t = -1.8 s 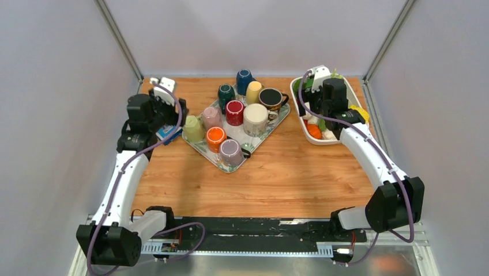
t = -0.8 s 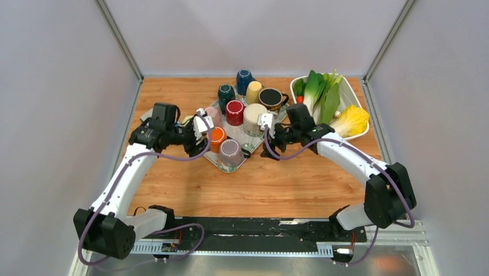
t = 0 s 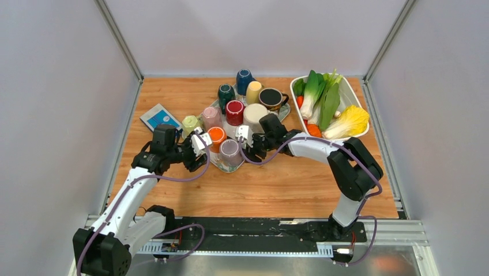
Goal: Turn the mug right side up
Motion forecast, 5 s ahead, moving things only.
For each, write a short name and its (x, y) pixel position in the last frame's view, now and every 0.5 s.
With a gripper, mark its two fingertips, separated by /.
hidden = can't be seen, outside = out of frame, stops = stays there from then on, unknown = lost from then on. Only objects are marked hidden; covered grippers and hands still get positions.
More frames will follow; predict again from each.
lavender mug: (231, 152) (235, 151) (240, 145) (244, 132) (243, 129) (240, 129) (233, 129) (236, 131) (240, 133) (241, 134) (257, 139)
robot's left gripper: (203, 149)/(209, 162) (203, 151)/(209, 163) (205, 141)/(211, 155) (220, 129)/(226, 144) (232, 120)/(237, 135) (239, 119)/(239, 120) (230, 116)/(230, 117) (235, 127)/(236, 128) (238, 128)/(239, 129) (238, 128)/(239, 129) (247, 120)/(255, 130)
robot's right gripper: (245, 161)/(246, 149) (242, 155)/(242, 152) (254, 151)/(255, 149) (255, 138)/(255, 138) (253, 138)/(253, 138) (251, 141)/(249, 142) (265, 123)/(271, 114) (266, 142)/(270, 123) (256, 149)/(257, 136) (256, 140)/(256, 137) (273, 150)/(274, 147)

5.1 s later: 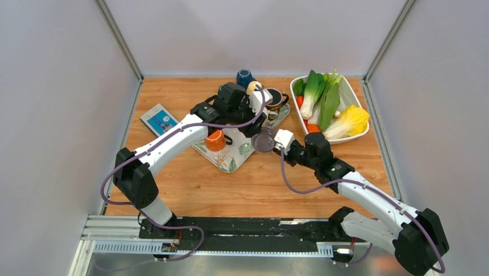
lavender mug: (263, 141) (276, 152) stops
orange mug: (215, 138) (215, 138) (215, 138) (215, 138) (215, 138) (216, 139) (217, 139) (219, 140) (224, 142) (231, 146) (234, 149)
robot's left gripper: (251, 119)/(259, 129) (245, 118)/(252, 128) (244, 124)/(249, 134) (243, 125)/(248, 136) (239, 125)/(246, 138) (211, 124)/(221, 136) (208, 131)/(212, 145) (207, 130)/(210, 144) (218, 137)/(221, 149) (218, 137)/(225, 149) (201, 143)/(210, 154)
robot's right gripper: (275, 150)/(277, 147) (286, 165)/(287, 162) (288, 161)/(289, 159) (286, 165)/(287, 160) (290, 161)/(293, 145) (290, 158)/(292, 141) (279, 150)/(281, 134) (277, 150)/(280, 134) (275, 151)/(278, 134) (267, 153)/(268, 136) (251, 155)/(247, 139)

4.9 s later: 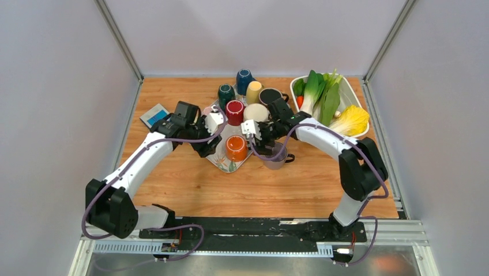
orange mug: (236, 148) (227, 153) (224, 153) (224, 152) (224, 152) (224, 152) (223, 152) (222, 144) (223, 132) (224, 121) (225, 114)
robot's left gripper: (207, 140)/(215, 151) (196, 145)/(205, 156) (196, 143)/(206, 154) (192, 141)/(202, 150) (190, 143)/(201, 151) (190, 144)/(200, 152) (191, 144)/(201, 152) (195, 148)/(205, 160) (198, 128)/(208, 143) (198, 111)/(208, 124) (205, 110)/(210, 118)
robot's right gripper: (255, 154)/(251, 137) (237, 158)/(236, 143) (237, 156)/(240, 141) (240, 152)/(240, 137) (239, 155)/(238, 144) (238, 159)/(237, 151) (236, 156)/(236, 153) (236, 158)/(236, 155) (235, 132)/(236, 131) (232, 131)/(231, 132) (232, 128)/(232, 128)

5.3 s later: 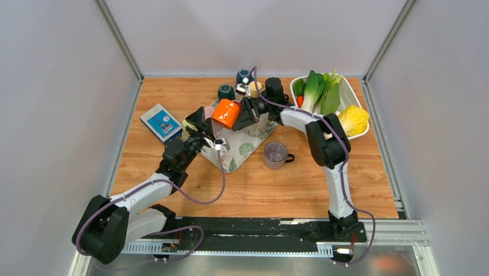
orange mug: (226, 113) (225, 115) (226, 116) (225, 115) (219, 120) (222, 139) (222, 140) (229, 134) (245, 125) (288, 119) (312, 143)
robot's left gripper: (204, 108)/(211, 118) (204, 113)/(211, 124) (213, 115)/(215, 119) (215, 114)/(215, 114) (205, 119)/(205, 119) (213, 135)/(213, 135) (217, 137)/(217, 137) (213, 127)/(223, 133) (208, 116)/(220, 123) (212, 119)/(223, 126) (214, 119)/(224, 125)
robot's right gripper: (233, 128)/(233, 129) (233, 130)/(232, 131) (232, 131)/(232, 131) (232, 130)/(232, 132) (241, 115)/(245, 108) (247, 137)/(246, 124) (241, 143)/(239, 134) (241, 140)/(240, 137) (257, 129)/(257, 126) (305, 128)/(306, 125) (329, 154)/(330, 151)

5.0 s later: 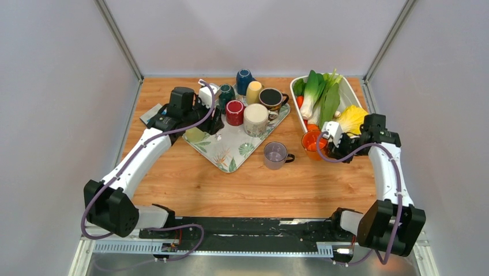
orange mug: (314, 145) (312, 157) (311, 156) (308, 156) (304, 157) stops
robot's left gripper: (214, 119)/(224, 125) (213, 118)/(223, 125) (213, 118)/(223, 125) (212, 117)/(223, 125) (211, 117)/(221, 124) (210, 115)/(221, 124) (209, 115)/(221, 125) (208, 114)/(220, 125) (183, 106)/(198, 115) (188, 111)/(203, 117) (183, 107)/(199, 114)
robot's right gripper: (328, 155)/(329, 152) (325, 165)/(326, 163) (325, 164)/(326, 162) (321, 166)/(322, 164) (318, 168)/(318, 165) (316, 166)/(317, 160) (321, 163)/(325, 144) (287, 139)/(291, 118) (244, 132)/(250, 113) (238, 124)/(246, 105) (230, 118)/(238, 101)

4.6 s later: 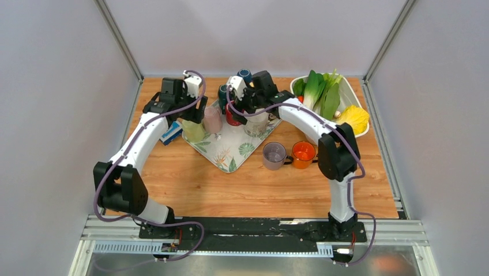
red mug: (235, 113) (234, 114) (232, 122) (228, 134) (227, 139) (226, 143) (224, 151) (224, 154) (224, 154) (226, 154) (227, 143)
robot's left gripper: (188, 110)/(204, 116) (183, 109)/(199, 116) (186, 115)/(201, 122) (186, 119)/(201, 126) (189, 124)/(203, 132) (190, 127)/(203, 137) (192, 129)/(204, 139) (192, 129)/(204, 139) (192, 129)/(204, 139) (192, 129)/(204, 139) (189, 129)/(200, 142)
robot's right gripper: (233, 119)/(242, 100) (230, 120)/(238, 103) (225, 138)/(229, 121) (228, 152)/(231, 134) (238, 139)/(233, 119) (237, 154)/(229, 135) (242, 163)/(235, 144) (239, 159)/(235, 146) (239, 157)/(237, 151) (239, 156)/(239, 153) (241, 152)/(241, 150)

